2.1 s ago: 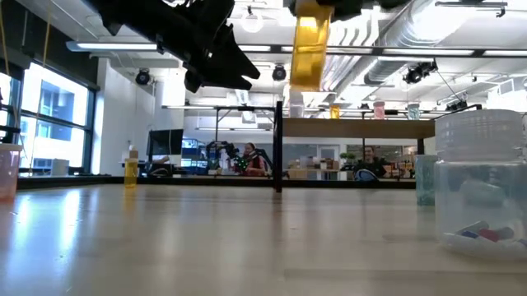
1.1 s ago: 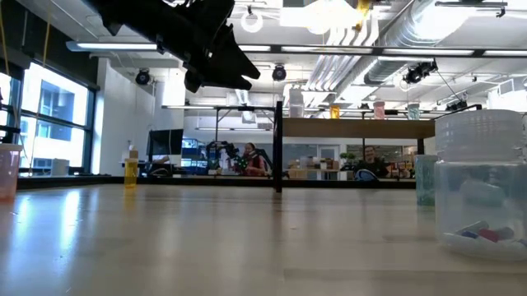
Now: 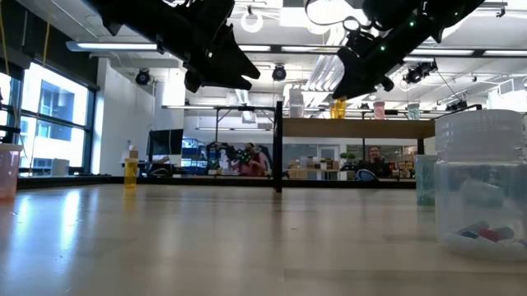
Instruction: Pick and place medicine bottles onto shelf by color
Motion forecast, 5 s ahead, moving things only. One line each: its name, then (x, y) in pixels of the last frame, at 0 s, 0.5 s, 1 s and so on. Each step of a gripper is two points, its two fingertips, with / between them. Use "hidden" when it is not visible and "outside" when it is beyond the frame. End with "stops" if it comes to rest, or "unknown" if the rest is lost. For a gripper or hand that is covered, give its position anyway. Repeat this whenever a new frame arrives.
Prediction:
robot's right gripper: (334, 98)/(338, 100) (333, 99)/(338, 101) (332, 96)/(340, 99) (331, 49)/(336, 55) (316, 27)/(320, 33) (288, 67)/(293, 72) (285, 85)/(290, 89) (287, 97)/(294, 100) (294, 78)/(300, 83) (349, 45)/(348, 54) (409, 80)/(401, 89)

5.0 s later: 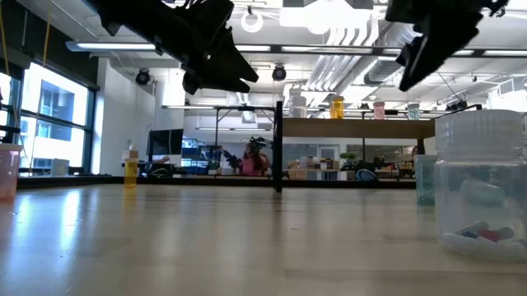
green pill bottle: (428, 180) (428, 180) (428, 180) (428, 180) (427, 179) (459, 190) (464, 196) (463, 196) (453, 196) (446, 196) (443, 195)
robot's right gripper: (412, 82)/(402, 91) (446, 114)/(436, 121) (433, 137)/(423, 140) (425, 136)/(416, 139) (419, 156)/(412, 157) (425, 161)/(418, 163) (429, 133)/(427, 138) (450, 134)/(455, 141) (460, 166)/(466, 175) (470, 199)/(480, 204) (468, 214)/(475, 216)

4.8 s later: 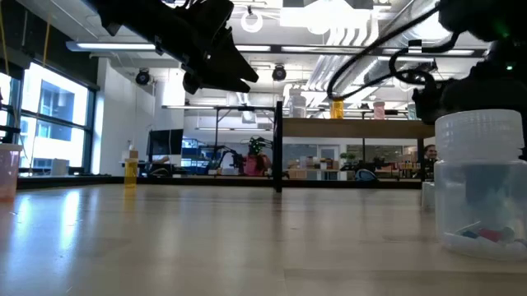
green pill bottle: (444, 196) (441, 195) hidden hidden hidden hidden hidden hidden hidden hidden (318, 59)
robot's left gripper: (250, 90)/(257, 81) (250, 90)/(257, 81) (252, 88)/(260, 79) (305, 52)/(309, 37) (330, 1)/outside outside outside outside outside (325, 32)/(329, 27) (322, 65)/(324, 62)
robot's right gripper: (465, 204)/(474, 208) (466, 207)/(469, 208) (391, 97)/(390, 104) outside outside outside outside outside outside/(325, 5) (377, 14)/(369, 34) (382, 10)/(371, 27)

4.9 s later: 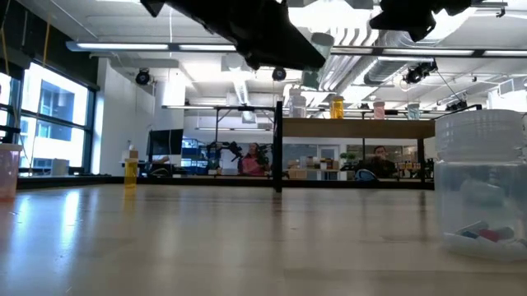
green pill bottle: (317, 61) (320, 54) (324, 45) (327, 42) (327, 41) (327, 41) (331, 38) (347, 28) (378, 25) (421, 66) (431, 90)
robot's left gripper: (320, 68)/(323, 66) (326, 58)/(328, 54) (329, 53)/(332, 48) (331, 49)/(334, 44) (331, 48)/(335, 42) (328, 51)/(335, 43) (324, 53)/(333, 43) (300, 40)/(308, 29) (297, 44)/(304, 34) stops
robot's right gripper: (381, 7)/(372, 25) outside/(344, 11) (332, 10)/(324, 24) (328, 14)/(321, 29) (326, 17)/(322, 27) (326, 18)/(321, 27) (326, 13)/(323, 22) (341, 6)/(342, 12) (376, 10)/(381, 13) (414, 55)/(421, 58) (423, 81)/(431, 82)

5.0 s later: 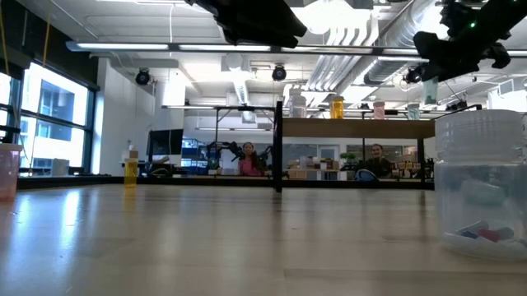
green pill bottle: (431, 90) (427, 100) (424, 108) stops
robot's left gripper: (297, 43)/(305, 34) (297, 43)/(305, 34) (297, 43)/(305, 34) (297, 43)/(305, 34) (297, 43)/(305, 34) (297, 44)/(305, 34) (269, 51)/(275, 44) (186, 60)/(189, 58) (127, 100)/(130, 98) (62, 97)/(58, 90) (18, 100)/(20, 95)
robot's right gripper: (423, 81)/(431, 82) (422, 99)/(431, 100) (415, 104)/(424, 104) (415, 105)/(427, 105) (415, 106)/(431, 105) (416, 94)/(431, 96) (406, 76)/(417, 82) (389, 30)/(393, 44) (383, 8)/(381, 27) (373, 34)/(373, 48) (368, 33)/(370, 47)

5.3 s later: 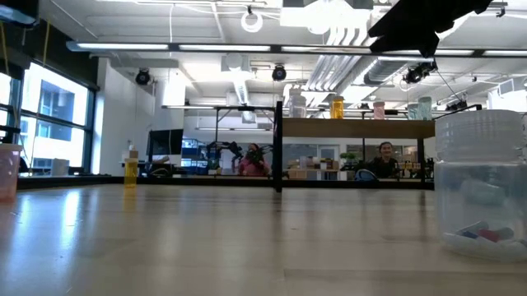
pink pill bottle: (5, 173) (5, 173) (5, 173) (5, 173) (4, 173) (3, 174) (47, 150) (125, 144) (209, 147) (282, 139) (289, 108)
robot's left gripper: outside outside outside outside/(10, 199) outside/(3, 198) outside (39, 172)/(37, 180) (117, 172)/(109, 179) (202, 178)/(197, 182) (275, 162)/(275, 164) (284, 132)/(285, 132)
robot's right gripper: (369, 36)/(370, 49) (369, 36)/(370, 49) (369, 35)/(370, 49) (369, 35)/(370, 49) (369, 35)/(371, 49) (369, 36)/(371, 50) (362, 18)/(360, 36) outside/(346, 1) outside/(328, 21) (328, 6)/(320, 27) outside

